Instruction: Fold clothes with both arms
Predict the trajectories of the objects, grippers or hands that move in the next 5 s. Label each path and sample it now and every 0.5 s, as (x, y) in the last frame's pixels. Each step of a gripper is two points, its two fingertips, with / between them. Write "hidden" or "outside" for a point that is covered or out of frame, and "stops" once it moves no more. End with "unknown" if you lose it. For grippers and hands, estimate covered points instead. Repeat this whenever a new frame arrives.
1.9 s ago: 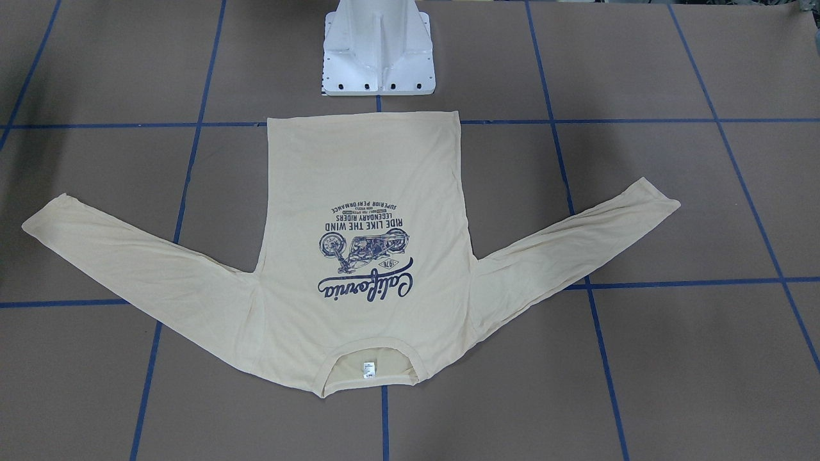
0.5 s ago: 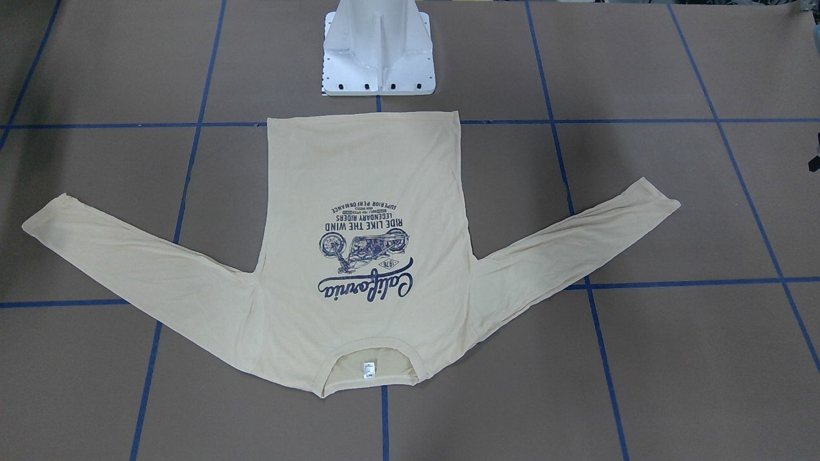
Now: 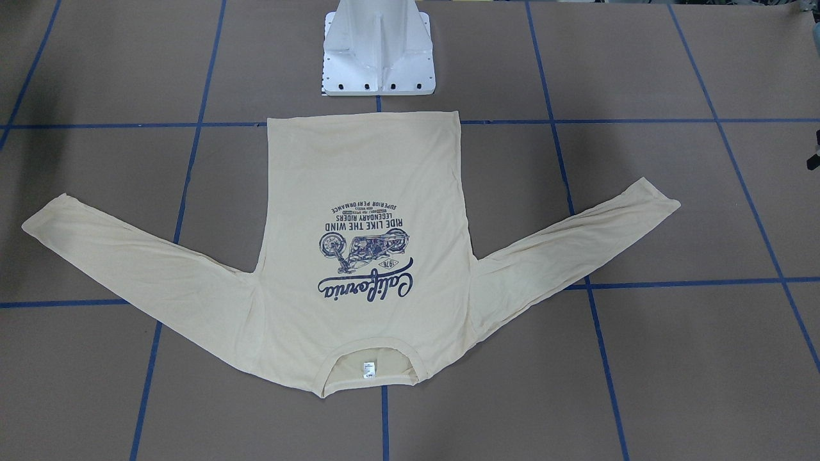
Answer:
robot's right gripper: outside outside (14, 211)/outside (35, 223)/outside (38, 224)/outside (40, 225)/outside (41, 226)/(3, 228) (40, 228)/(7, 229) (32, 229)/(23, 230) (42, 226)/(41, 226) (36, 219)/(36, 219)

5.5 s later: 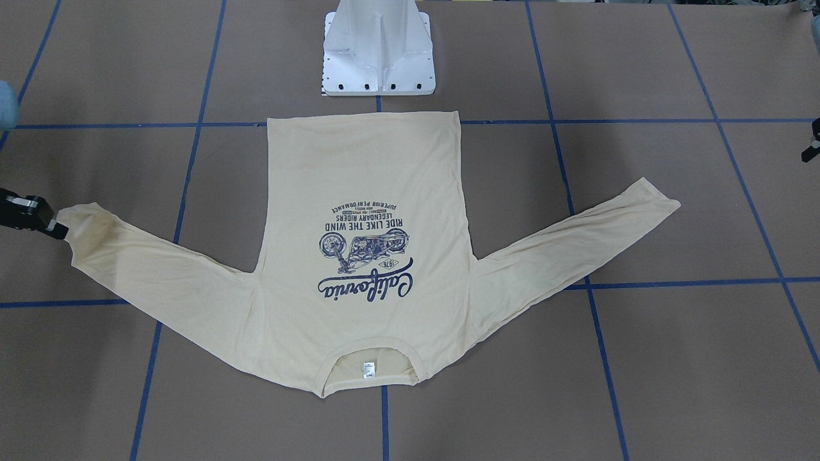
cream long-sleeve printed shirt: (363, 255) (371, 256) (379, 257) (385, 257) (389, 255) stops
robot's left gripper: outside/(805, 161) outside/(803, 153) outside/(802, 151) outside/(802, 152) outside/(802, 153) outside/(799, 153) outside/(789, 154) (791, 190)/(742, 166) (752, 204)/(709, 188) (717, 198)/(680, 184) (695, 200)/(663, 186)
robot's right gripper: (65, 235)/(65, 235) (207, 262)/(207, 262) (313, 282)/(313, 282) (402, 271)/(401, 271) (462, 267)/(462, 267) (495, 266)/(495, 266) (508, 269)/(500, 269) (526, 276)/(479, 270) (454, 278)/(406, 271) (411, 269)/(367, 264) (408, 267)/(364, 262)

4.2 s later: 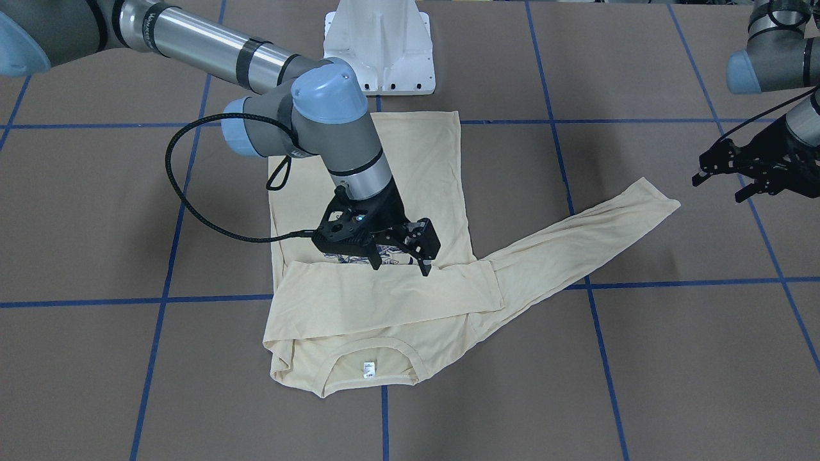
robot's left gripper: (734, 200)/(694, 185) (705, 199)/(670, 185) (690, 200)/(661, 187) (687, 202)/(661, 190) (685, 203)/(662, 192) (683, 204)/(663, 194) (682, 206)/(662, 196) (679, 207)/(663, 199) (669, 204)/(669, 204) (645, 197)/(645, 196) (542, 208)/(541, 208)
robot's right gripper: (428, 274)/(382, 268) (408, 267)/(364, 263) (409, 266)/(365, 261) (411, 263)/(367, 258) (415, 260)/(370, 256) (416, 258)/(371, 255) (416, 257)/(372, 254) (417, 256)/(373, 253) (414, 255)/(370, 252) (365, 242)/(322, 240) (229, 250)/(185, 250)

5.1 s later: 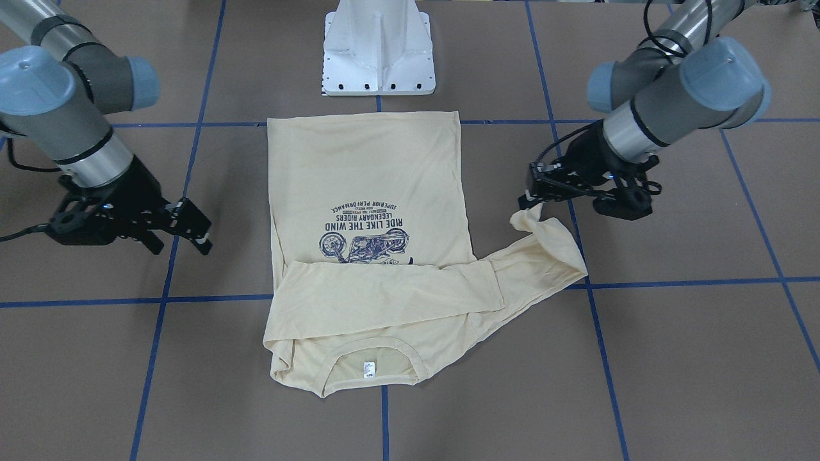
robot's left gripper: (525, 207)/(524, 207) (406, 223)/(405, 223) (313, 268)/(312, 268) (274, 272)/(273, 272) (259, 286)/(258, 286) (276, 268)/(236, 279) (330, 230)/(285, 235) (436, 195)/(396, 187) (499, 203)/(459, 192) stops
robot's right gripper: (211, 251)/(167, 251) (112, 250)/(64, 252) (77, 241)/(27, 244) (66, 236)/(17, 239) (61, 244)/(14, 247) (97, 243)/(58, 244) (207, 211)/(176, 208) (268, 163)/(239, 155) (289, 134)/(261, 125) (291, 127)/(265, 117) (288, 127)/(269, 119)

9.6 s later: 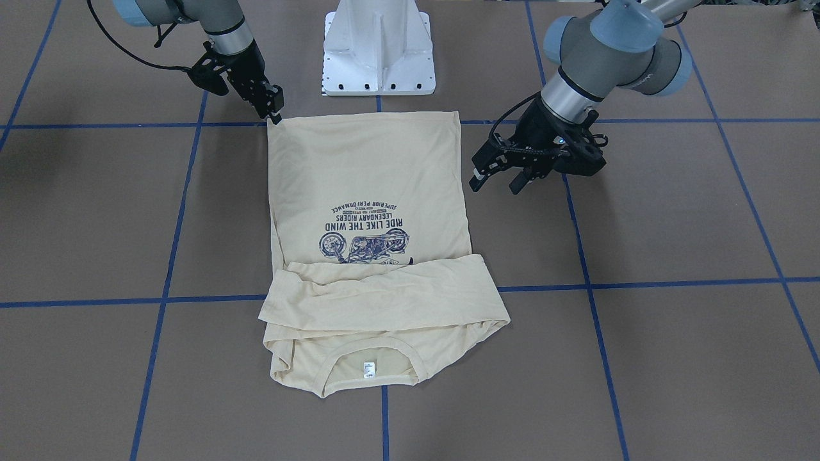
cream long-sleeve printed shirt: (372, 254) (370, 251) (368, 248) (366, 245) (364, 239) stops
robot's left gripper: (510, 192)/(473, 189) (511, 193)/(474, 190) (493, 175)/(460, 177) (478, 147)/(443, 155) (474, 132)/(440, 141) (464, 116)/(436, 123) (455, 106)/(435, 111) (455, 105)/(435, 110) (456, 106)/(438, 110) (449, 108)/(448, 109) (455, 98)/(455, 98)
robot's right gripper: (279, 124)/(266, 118) (272, 122)/(272, 122) (270, 118)/(270, 118) (263, 101)/(263, 101) stops

